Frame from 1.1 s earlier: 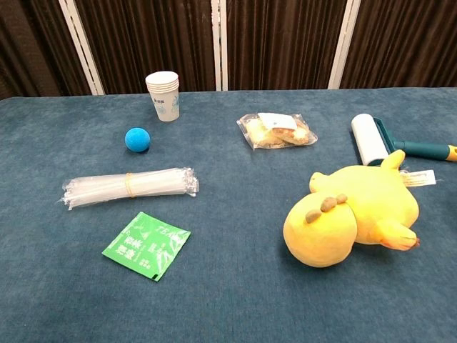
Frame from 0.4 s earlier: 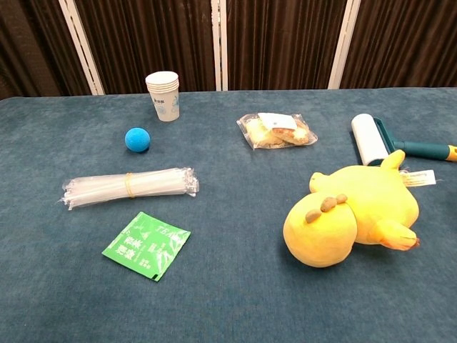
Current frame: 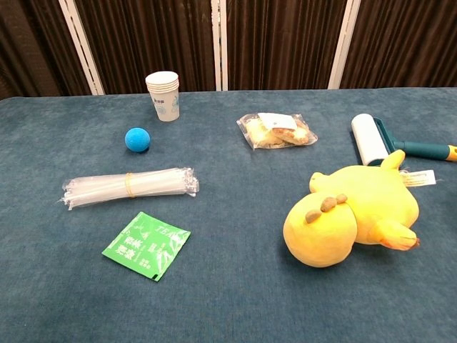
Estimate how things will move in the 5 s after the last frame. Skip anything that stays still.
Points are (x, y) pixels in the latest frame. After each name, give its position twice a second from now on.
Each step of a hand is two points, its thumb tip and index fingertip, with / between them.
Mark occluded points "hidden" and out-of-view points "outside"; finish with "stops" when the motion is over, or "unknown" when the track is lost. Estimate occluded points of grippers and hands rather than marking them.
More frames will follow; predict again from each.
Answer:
yellow plush toy: (352, 211) (352, 211) (352, 211) (352, 211) (352, 211) (356, 204) (364, 196) (361, 208) (363, 209) (363, 208) (367, 198)
black and white robot hand: outside outside (432, 169)/(372, 131) (393, 182)/(338, 148) (383, 202)/(329, 169) (380, 202)/(328, 171) (390, 188)/(338, 157) (390, 206)/(336, 170) (398, 224)/(338, 184) (388, 220)/(331, 184) (389, 195)/(335, 163)

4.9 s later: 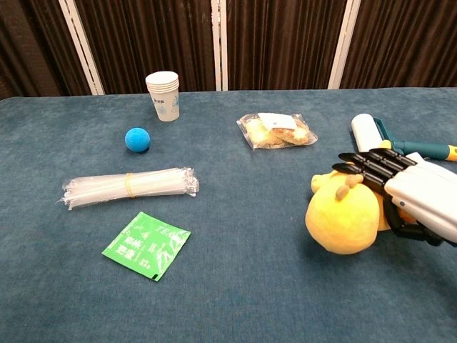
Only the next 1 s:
yellow plush toy: (365, 197) (382, 206) (385, 208)
black and white robot hand: (386, 198)/(332, 166) (408, 179)/(358, 140) (441, 165)/(409, 123)

